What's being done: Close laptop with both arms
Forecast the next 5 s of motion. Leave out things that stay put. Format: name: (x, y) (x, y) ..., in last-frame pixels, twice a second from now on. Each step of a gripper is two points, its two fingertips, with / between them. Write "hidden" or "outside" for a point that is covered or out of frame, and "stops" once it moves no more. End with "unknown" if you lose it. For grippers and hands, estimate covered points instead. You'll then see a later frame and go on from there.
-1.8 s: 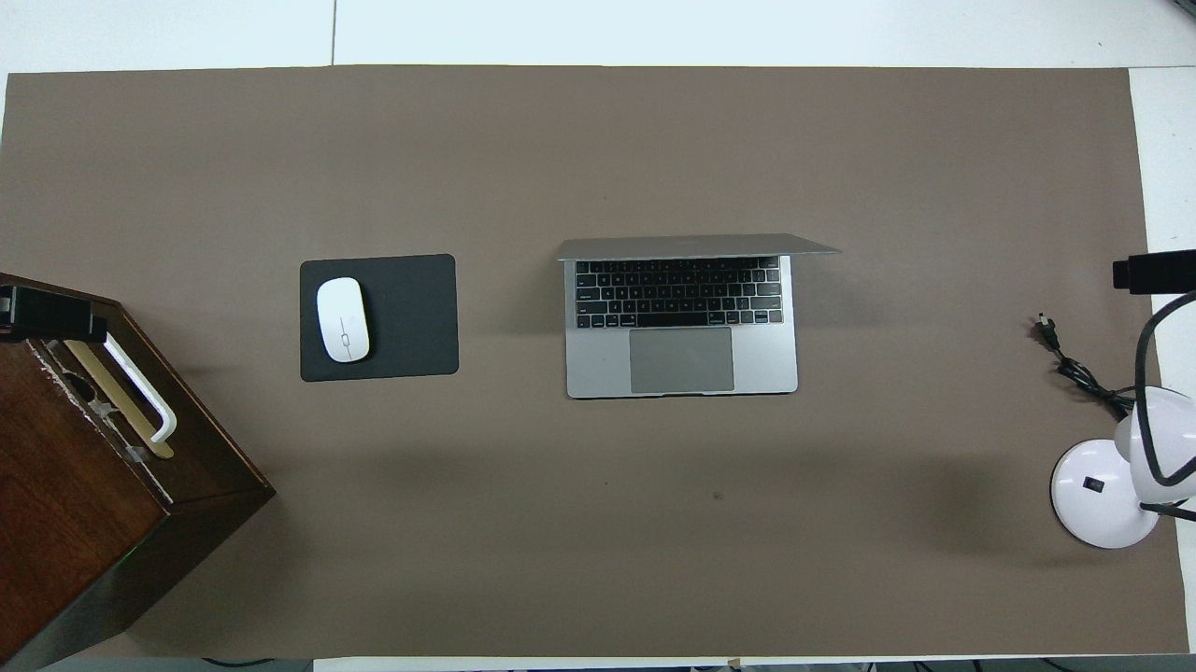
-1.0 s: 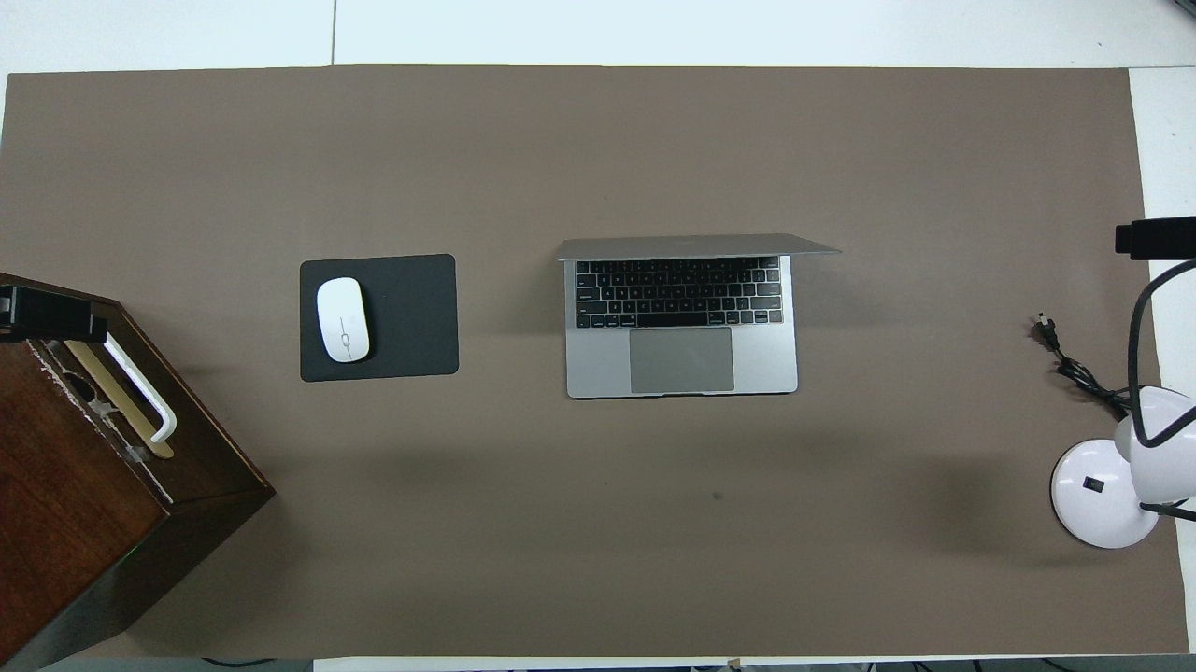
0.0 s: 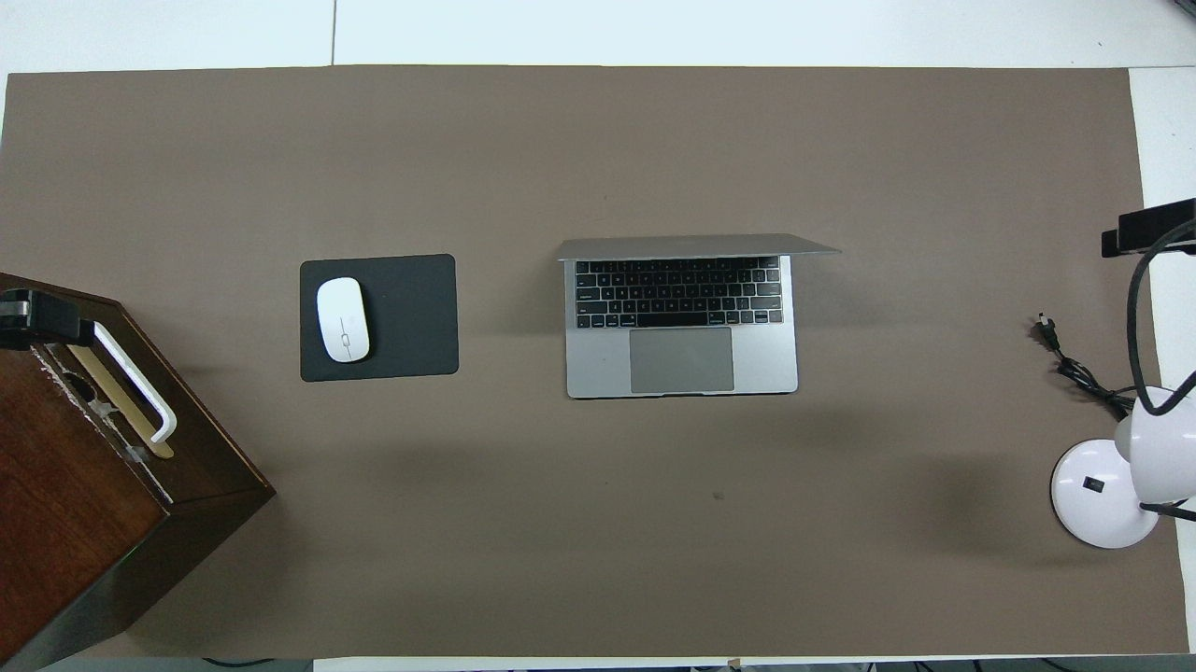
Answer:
robot's left gripper: (79, 335)/(13, 341) (50, 330)/(49, 330) (77, 290)/(76, 290) (179, 273)/(178, 273) (293, 329)/(292, 329) (395, 354)/(395, 354) (484, 370)/(483, 370) (521, 368)/(521, 368) (552, 351)/(552, 350) (575, 342)/(574, 342) (577, 342)/(576, 342)
robot's right gripper: outside/(1113, 244) (1171, 173)/(1071, 172) (1083, 91)/(1032, 92) (976, 78)/(975, 78) (851, 100)/(850, 100) (723, 138)/(723, 138) (686, 170)/(685, 170) (713, 173)/(712, 173) (713, 178)/(713, 178) (722, 184)/(721, 184) (710, 203)/(709, 203)

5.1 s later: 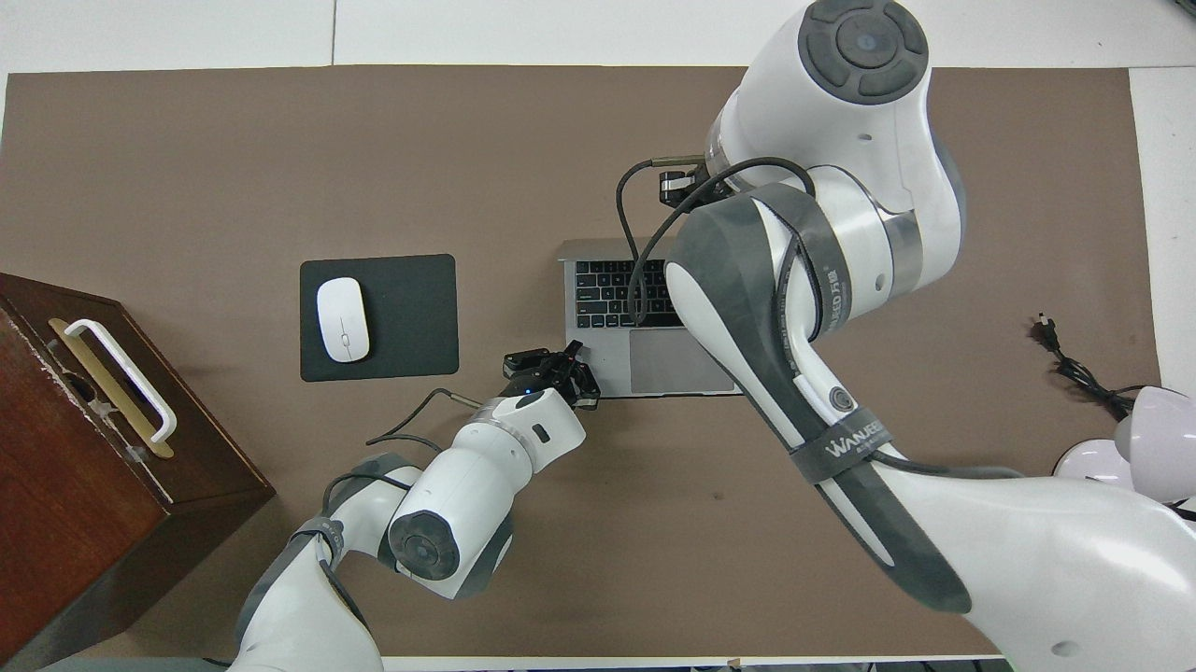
robot's right gripper: (707, 208)/(706, 207) (708, 231)/(707, 231) (717, 243)/(716, 243) (716, 266)/(716, 266) (711, 301)/(710, 301) (709, 314)/(709, 314) (704, 316)/(704, 316) (700, 315)/(699, 314) (690, 313)/(690, 313) (798, 248)/(797, 247) (962, 211)/(896, 203)

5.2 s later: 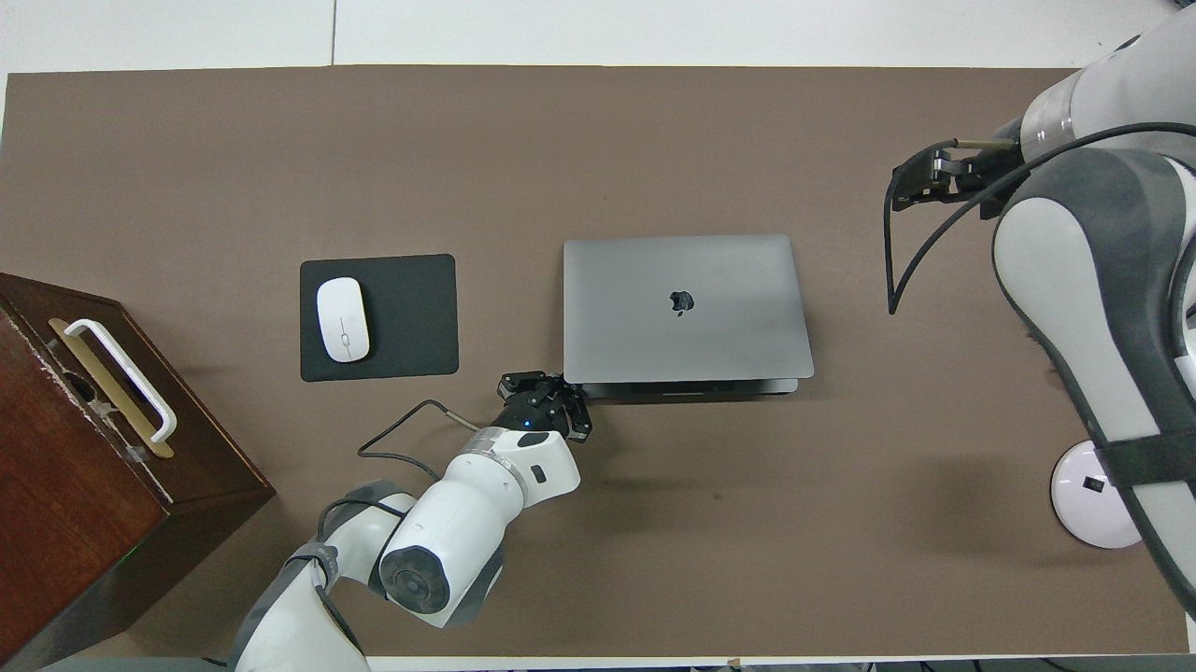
robot's left gripper: (567, 372)/(566, 371) (540, 412)/(540, 412) (447, 461)/(447, 460) (317, 462)/(316, 462) (192, 435)/(125, 431) (92, 411)/outside (70, 351)/outside (117, 347)/(13, 353) (129, 335)/(28, 341) (130, 322)/(30, 329) (107, 326)/(2, 334)
robot's right gripper: (992, 203)/(906, 198) (1060, 208)/(958, 210) (1090, 230)/(988, 224) (1141, 252)/(1036, 245) (1157, 254)/(1051, 262) (1170, 257)/(1064, 270) (1184, 262)/(1076, 272) (1180, 263)/(1072, 272) (1187, 270)/(1077, 278) (1193, 270)/(1083, 278) (1194, 264)/(1085, 272)

